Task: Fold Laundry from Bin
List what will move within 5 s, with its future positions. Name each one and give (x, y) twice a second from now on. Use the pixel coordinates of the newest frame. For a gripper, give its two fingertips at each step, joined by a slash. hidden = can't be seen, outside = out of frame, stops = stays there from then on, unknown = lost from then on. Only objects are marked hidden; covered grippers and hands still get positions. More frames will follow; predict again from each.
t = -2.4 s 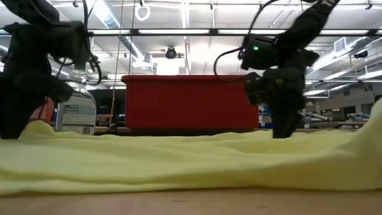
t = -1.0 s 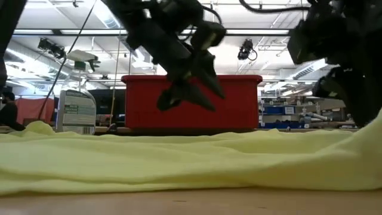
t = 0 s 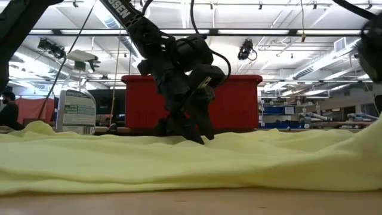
yellow cloth: (194, 160) (194, 161) (195, 162) (196, 162) (197, 160) (199, 158) (195, 165) (192, 170) stops
robot's left gripper: (199, 152)/(208, 144) (198, 153)/(207, 146) (221, 121)/(229, 107) (237, 107)/(244, 95) (211, 130)/(219, 121) (196, 140)/(198, 139) (191, 142)/(191, 142) (179, 141)/(179, 141) (180, 130)/(180, 130) (177, 131)/(177, 131) (176, 120)/(176, 120)
robot's right gripper: outside outside outside outside outside outside outside outside (358, 136)/(361, 136) (335, 152)/(335, 152) (322, 141)/(323, 141)

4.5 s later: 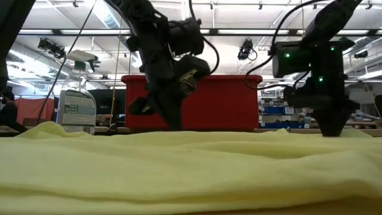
robot's left gripper: (177, 131)/(177, 131) (176, 120)/(176, 120) (155, 126)/(158, 124) (124, 139)/(127, 137) (120, 117)/(122, 116) (101, 124)/(102, 123) (104, 132)/(104, 128) (141, 119)/(146, 114) (95, 131)/(101, 126) (94, 132)/(95, 130) (87, 139)/(87, 138)
robot's right gripper: (335, 152)/(335, 152) (322, 141)/(323, 141) (305, 152)/(306, 152) (313, 130)/(314, 130) (263, 112)/(264, 113) (247, 108)/(251, 113) (250, 103)/(256, 107) (254, 105)/(256, 107) (273, 115)/(276, 116) (277, 116)/(283, 119) (277, 117)/(284, 119)

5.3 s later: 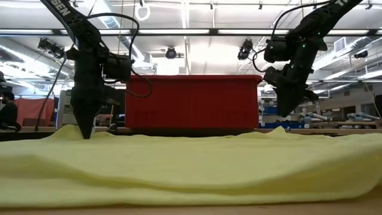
yellow cloth: (191, 168) (191, 168) (190, 168) (190, 167) (191, 159) (191, 154) (191, 157) (192, 165) stops
robot's left gripper: (87, 138)/(87, 138) (102, 118)/(102, 118) (108, 110)/(108, 110) (109, 110)/(109, 110) (108, 97)/(108, 97) (83, 81)/(83, 81) (54, 97)/(54, 97) (42, 103)/(46, 99) (89, 133)/(97, 129) (12, 142)/(18, 143) (52, 121)/(59, 120)
robot's right gripper: (279, 117)/(284, 119) (278, 106)/(280, 107) (280, 130)/(292, 128) (278, 144)/(283, 143) (284, 104)/(284, 104) (318, 86)/(318, 86) (356, 99)/(356, 99) (375, 99)/outside (319, 111)/(331, 115) (306, 142)/(315, 144) (280, 105)/(283, 110)

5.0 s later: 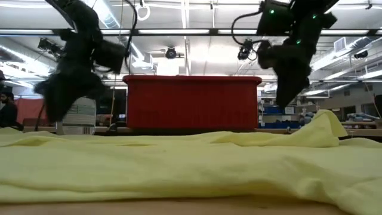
robot's left gripper: (52, 121)/(59, 120) (160, 95)/(165, 87) (159, 103)/(164, 95) (157, 105)/(162, 98) (187, 95)/(189, 89) (248, 83)/(251, 77) (270, 108)/(275, 100) (263, 104)/(268, 96) (234, 97)/(238, 90) (249, 104)/(248, 100) (286, 118)/(292, 116)
robot's right gripper: (280, 105)/(283, 110) (321, 118)/(314, 122) (346, 112)/(346, 115) (335, 126)/(348, 134) (349, 97)/(352, 100) (380, 96)/(381, 97) (371, 106)/(378, 111) (345, 114)/(352, 118) (331, 104)/(337, 110) (346, 90)/(349, 98) outside

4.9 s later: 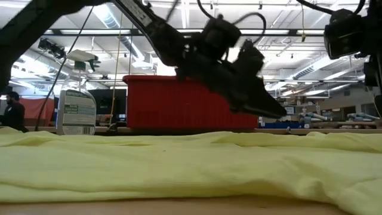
yellow cloth: (194, 167) (194, 167) (198, 163) (198, 162) (198, 162) (199, 161) (199, 161) (198, 162) (197, 165) stops
robot's left gripper: (282, 115)/(287, 112) (283, 140)/(290, 139) (291, 116)/(292, 115) (283, 107)/(283, 107) (279, 114)/(279, 114) (273, 117)/(274, 117) (269, 118)/(269, 118) stops
robot's right gripper: outside outside outside outside outside outside outside outside outside outside outside/(381, 119)

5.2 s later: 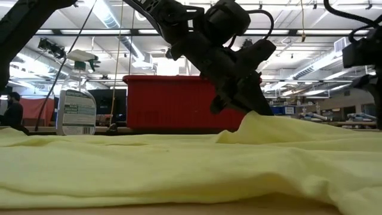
robot's left gripper: (269, 118)/(271, 116) (266, 120)/(273, 115) (261, 128)/(274, 119) (267, 133)/(281, 123) (274, 140)/(284, 130) (275, 127)/(275, 127) (264, 107)/(264, 107) (244, 122)/(247, 121) (241, 132)/(253, 125) (229, 147)/(242, 141) (222, 122)/(234, 111)
robot's right gripper: outside outside/(379, 134) outside outside outside (379, 124)/(379, 124) (342, 104)/(342, 104) (334, 127)/(335, 126) (337, 126)/(342, 126) (361, 143)/(367, 143) (343, 118)/(350, 121)

